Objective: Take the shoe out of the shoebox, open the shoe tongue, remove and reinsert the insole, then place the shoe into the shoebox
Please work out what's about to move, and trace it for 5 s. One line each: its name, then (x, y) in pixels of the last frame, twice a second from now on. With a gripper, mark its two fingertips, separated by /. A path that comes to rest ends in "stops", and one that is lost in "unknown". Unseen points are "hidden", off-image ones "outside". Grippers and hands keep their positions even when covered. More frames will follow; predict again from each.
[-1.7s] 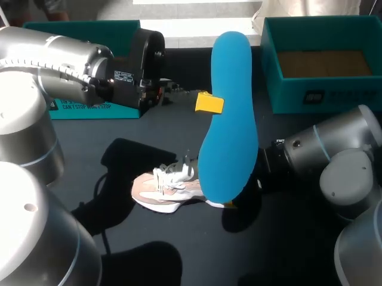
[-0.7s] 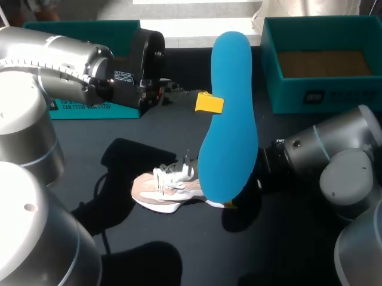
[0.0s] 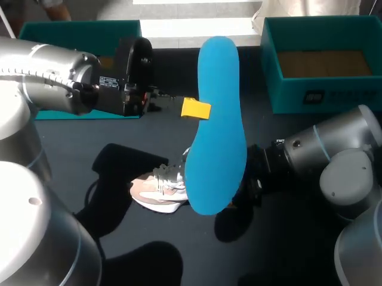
blue and black insole: (217, 130) (209, 132) (205, 132) stops
robot's left gripper: (210, 114)/(210, 114) (197, 116)/(196, 116) stops
robot's right gripper: (222, 204)/(218, 180) (222, 204)/(218, 180) (224, 205)/(220, 178) (229, 203)/(227, 175) (228, 189)/(227, 161) (227, 188)/(227, 159) (231, 191)/(228, 161) (224, 188)/(223, 159) (213, 179)/(214, 151) (204, 182)/(205, 165) (202, 179)/(202, 179)

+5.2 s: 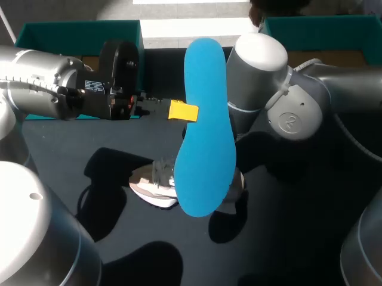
pink and white sneaker: (187, 185) (184, 170) (189, 167) (202, 168) (208, 168) (210, 169) stops
robot's right gripper: (202, 177)/(202, 176) (200, 169)/(201, 169) (207, 170)/(207, 170) (216, 175)/(217, 175) (223, 175)/(224, 175) (225, 178)/(226, 179) (209, 178)/(228, 182) (216, 175)/(243, 180) (217, 175)/(244, 180) (215, 175)/(242, 179) (223, 161)/(246, 167)

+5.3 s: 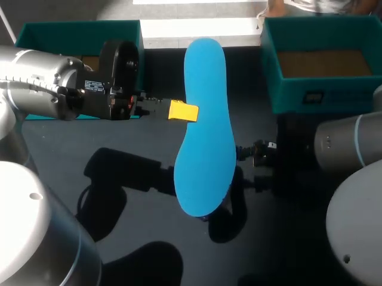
robot's right gripper: (228, 159)/(251, 165) (234, 138)/(256, 147) (242, 120)/(264, 137) (240, 111)/(262, 132) (242, 110)/(264, 130) (253, 93)/(276, 114) (245, 93)/(265, 119) (248, 85)/(264, 114) (252, 81)/(264, 108) (267, 85)/(275, 112) (276, 74)/(280, 102)

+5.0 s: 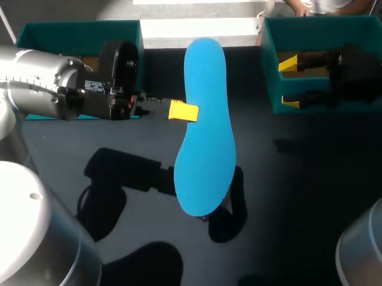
blue and black insole: (205, 132) (205, 132) (205, 132) (205, 132) (200, 126) (191, 114) (190, 113) (188, 116) (189, 114) (191, 104) (195, 100)
robot's left gripper: (197, 116)/(197, 116) (197, 116)/(197, 116) (197, 116)/(197, 116) (197, 116)/(197, 116) (192, 126)/(192, 127) (183, 120)/(183, 121) (183, 120)/(183, 122) (181, 123)/(181, 125) (181, 124)/(181, 126) (177, 113)/(176, 115) (187, 102)/(186, 103)
robot's right gripper: (276, 74)/(280, 102) (301, 62)/(298, 91) stops

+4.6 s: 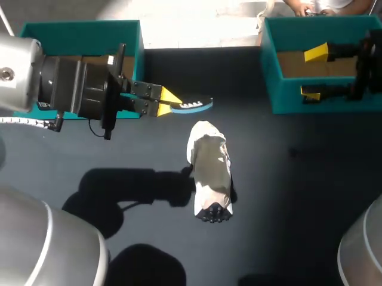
blue and black insole: (192, 102) (196, 99) (198, 101) (210, 111) (223, 109) (235, 105) (247, 100) (247, 100) (246, 105) (244, 107) (240, 107)
robot's left gripper: (179, 108)/(178, 110) (187, 102)/(187, 104) (187, 106)/(186, 108) (200, 122)/(199, 123) (216, 117)/(216, 118) (228, 112)/(228, 112) (238, 109)/(238, 110) (242, 103)/(238, 111) (226, 92)/(210, 118) (220, 85)/(192, 105) (241, 74)/(206, 90)
robot's right gripper: (303, 62)/(300, 91) (303, 62)/(300, 91) (303, 62)/(300, 91) (287, 66)/(284, 95) (273, 67)/(273, 95) (257, 66)/(256, 94) (251, 74)/(250, 85) (252, 79)/(252, 81) (253, 84)/(253, 85) (247, 89)/(247, 90) (243, 89)/(243, 90)

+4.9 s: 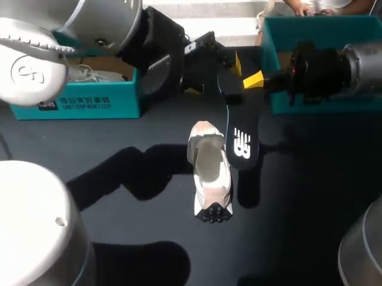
robot's left gripper: (237, 75)/(203, 92) (252, 74)/(210, 83) (253, 72)/(208, 77) (256, 61)/(211, 69) (236, 56)/(195, 75) (217, 61)/(182, 82) (214, 61)/(185, 85) (215, 60)/(196, 85) (222, 71)/(217, 84) (232, 76)/(228, 85) (235, 85)/(234, 88)

